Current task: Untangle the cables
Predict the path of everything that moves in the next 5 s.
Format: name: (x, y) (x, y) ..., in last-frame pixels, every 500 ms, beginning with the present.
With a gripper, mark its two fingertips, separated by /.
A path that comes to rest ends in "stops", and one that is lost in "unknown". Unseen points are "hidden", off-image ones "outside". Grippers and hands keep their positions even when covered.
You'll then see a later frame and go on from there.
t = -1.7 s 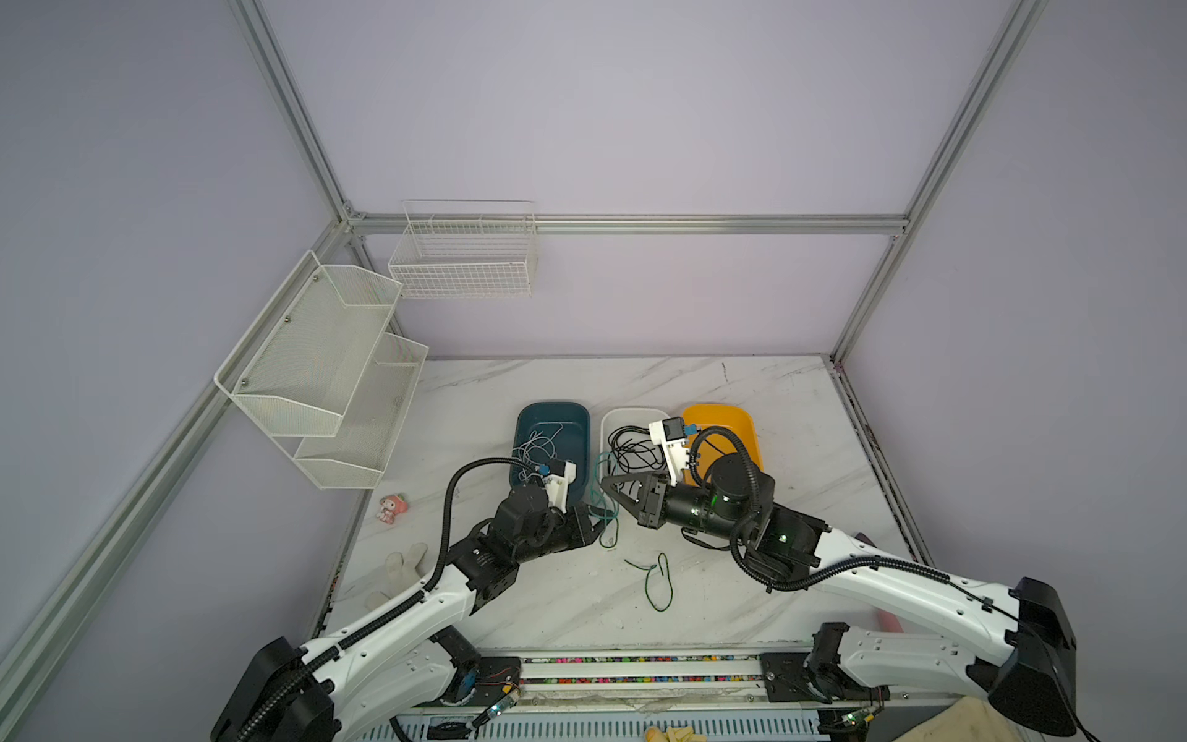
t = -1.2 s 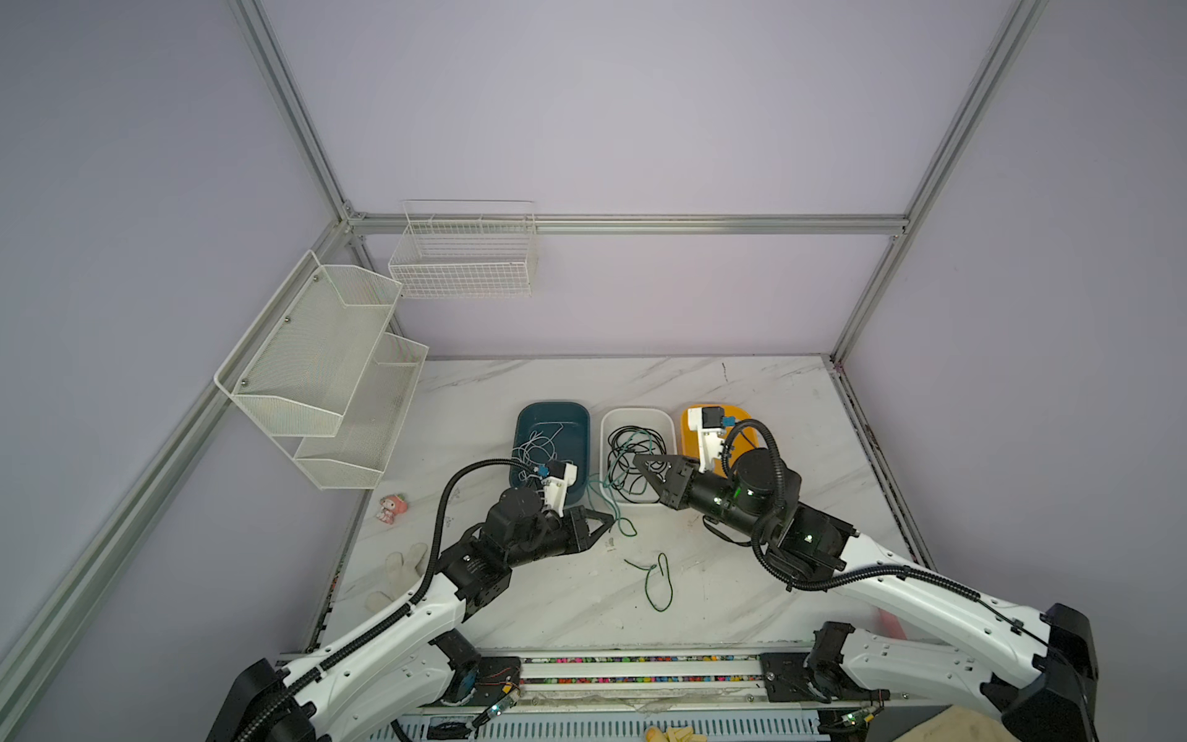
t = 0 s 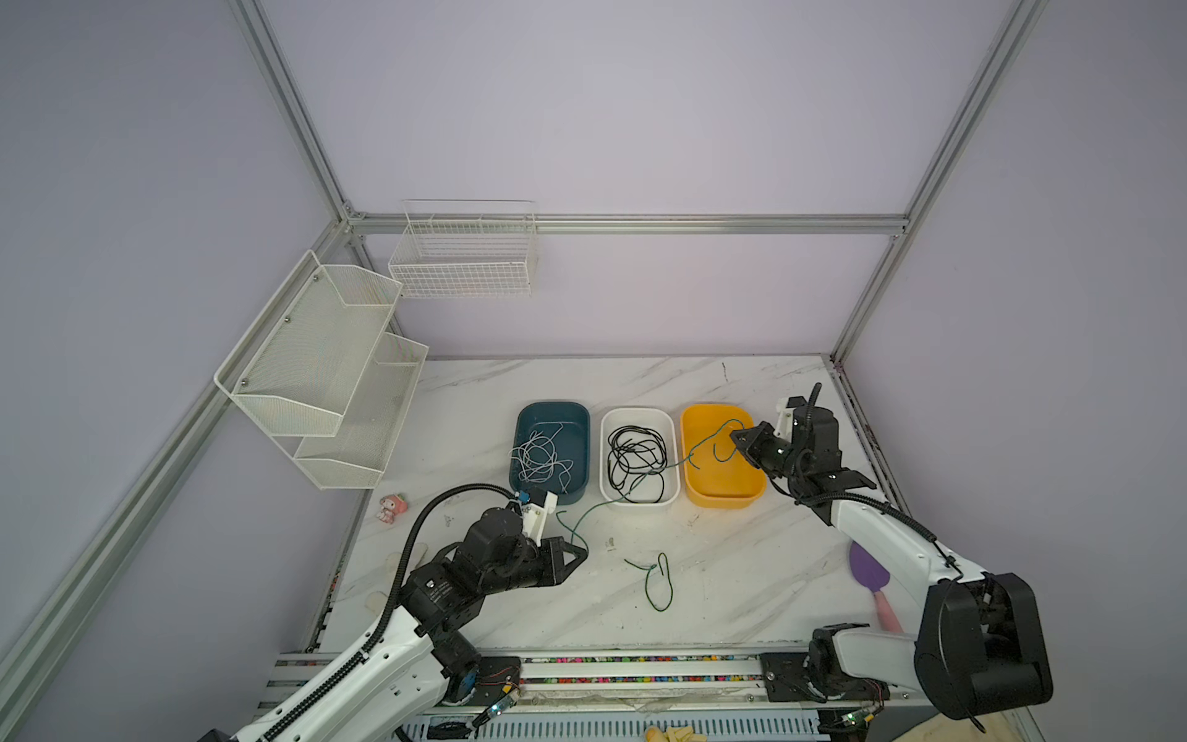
long green cable: (595, 516) (604, 537) (617, 503) (644, 472) (678, 470) (712, 467) (732, 465) (730, 465) (728, 464) (722, 461) (714, 456)
robot's left gripper: (584, 554)/(585, 554) (565, 534)/(566, 534) (574, 521)/(575, 521) (606, 480)/(608, 480) (658, 432)/(660, 433) (687, 435)/(688, 435) (704, 448)/(705, 449) (707, 463)/(710, 466) (705, 450)/(729, 470) (713, 390)/(758, 417) (600, 393)/(650, 410)
robot's right gripper: (734, 433)/(735, 434) (748, 424)/(749, 425) (736, 438)/(738, 439) (727, 432)/(740, 441) (777, 391)/(800, 407) (812, 404)/(834, 422) (794, 425)/(815, 440) (788, 428)/(809, 443) (787, 430)/(807, 445) (776, 437)/(797, 452) (718, 498)/(738, 505)

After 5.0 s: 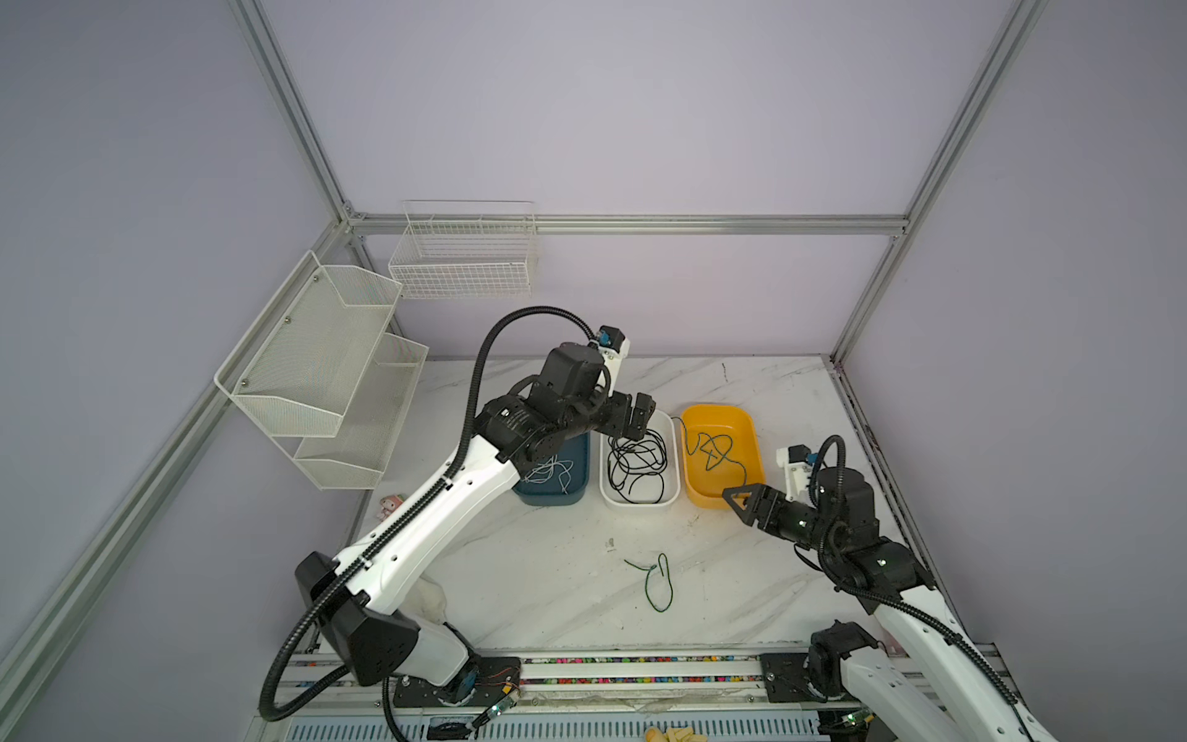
looped dark green cable: (655, 579) (655, 579) (654, 579) (654, 579) (653, 579) (655, 572) (678, 518) (723, 449) (717, 460) (715, 469) (715, 476)
robot's left gripper: (604, 389)/(655, 405) (544, 439)/(596, 456) (513, 456)/(567, 470) (512, 457)/(566, 472) (514, 459)/(567, 474) (515, 460)/(568, 475) stops
robot's right gripper: (724, 493)/(744, 501) (664, 558)/(689, 556) (637, 571)/(664, 567) (637, 562)/(656, 560) (647, 561)/(660, 560) (655, 559)/(657, 559) (691, 489)/(692, 490) (738, 420)/(740, 420) (723, 440)/(724, 441) (715, 435)/(726, 441) (698, 441)/(707, 446)

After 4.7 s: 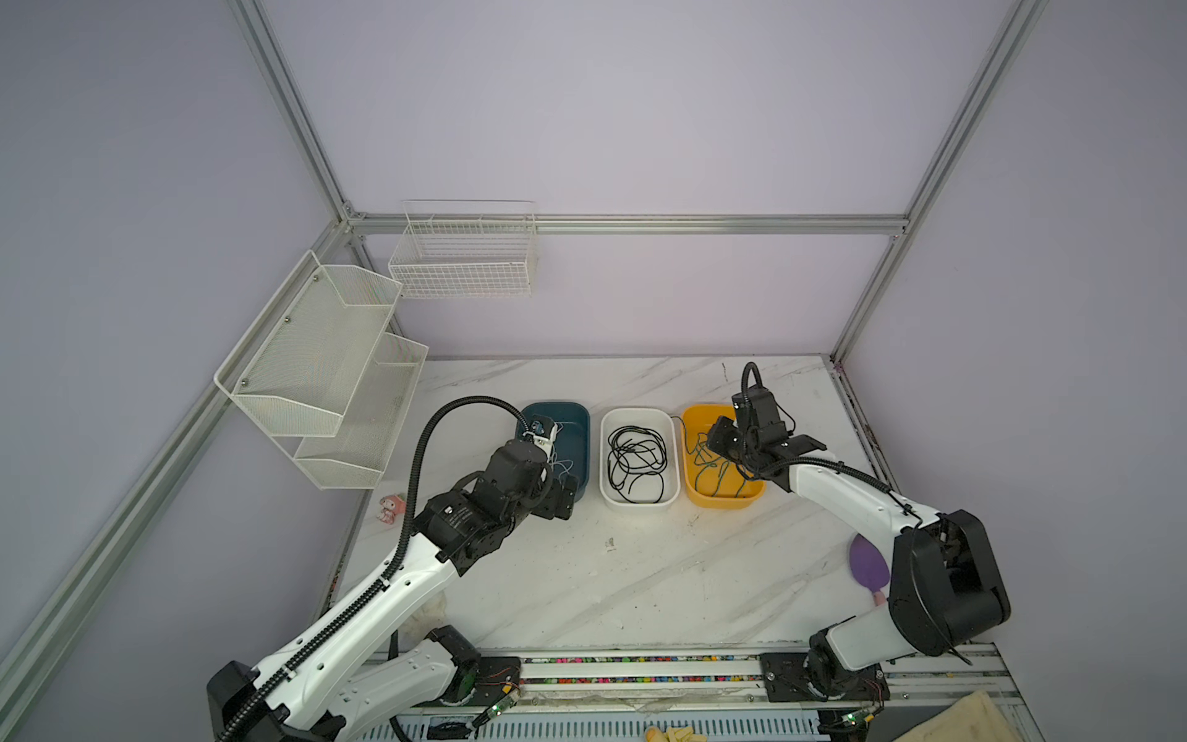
robot's left gripper: (523, 463)/(574, 480) (524, 464)/(575, 480) (524, 465)/(575, 482) (525, 466)/(575, 482) (525, 466)/(576, 483) (526, 466)/(576, 484) (527, 466)/(577, 485) (527, 466)/(577, 485) (513, 465)/(565, 480) (486, 459)/(542, 464) (469, 470)/(524, 468)
robot's right gripper: (709, 432)/(720, 438) (694, 439)/(703, 444) (695, 438)/(696, 439) (704, 422)/(705, 423) (721, 441)/(722, 442) (718, 454)/(719, 455) (716, 431)/(728, 440) (720, 401)/(745, 420) (750, 380)/(788, 400) (780, 393)/(822, 417) (793, 409)/(840, 433)

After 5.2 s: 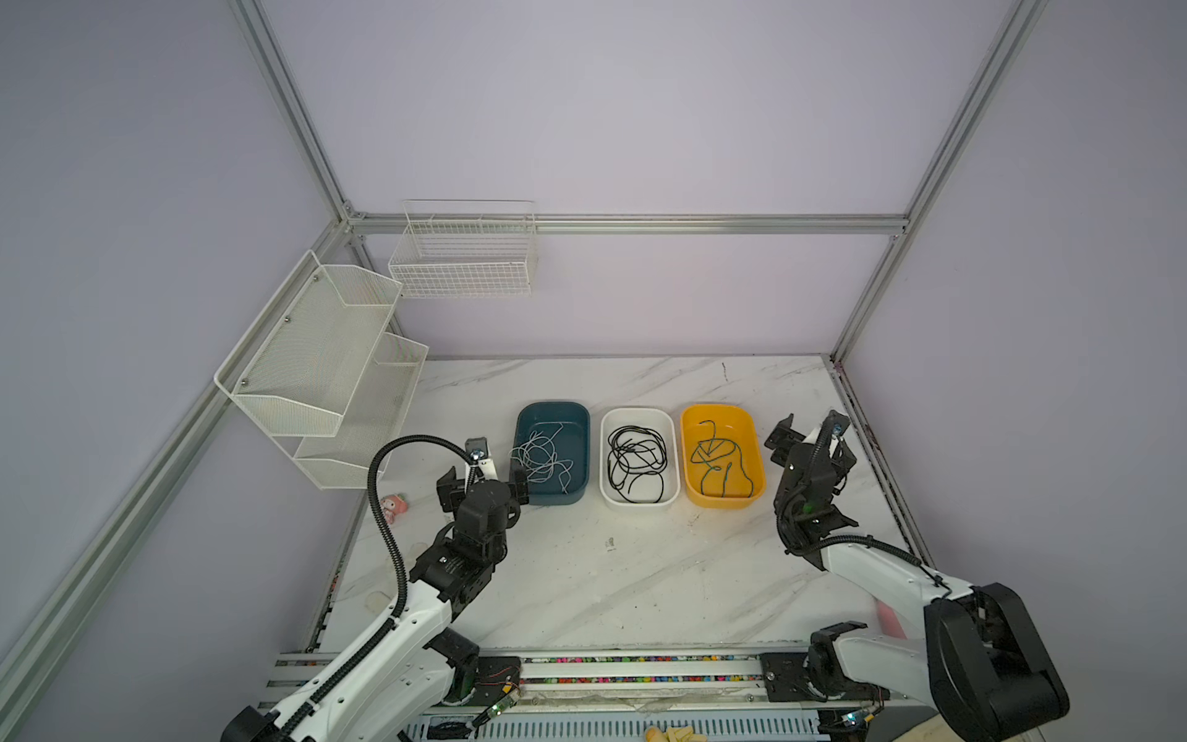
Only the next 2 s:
robot's left gripper: (457, 468)/(511, 461) (437, 467)/(487, 456) (433, 464)/(480, 452) (439, 464)/(486, 454) (439, 456)/(486, 446)
robot's right gripper: (791, 416)/(839, 439) (776, 417)/(823, 435) (766, 429)/(811, 441) (762, 425)/(807, 433) (763, 422)/(807, 429)

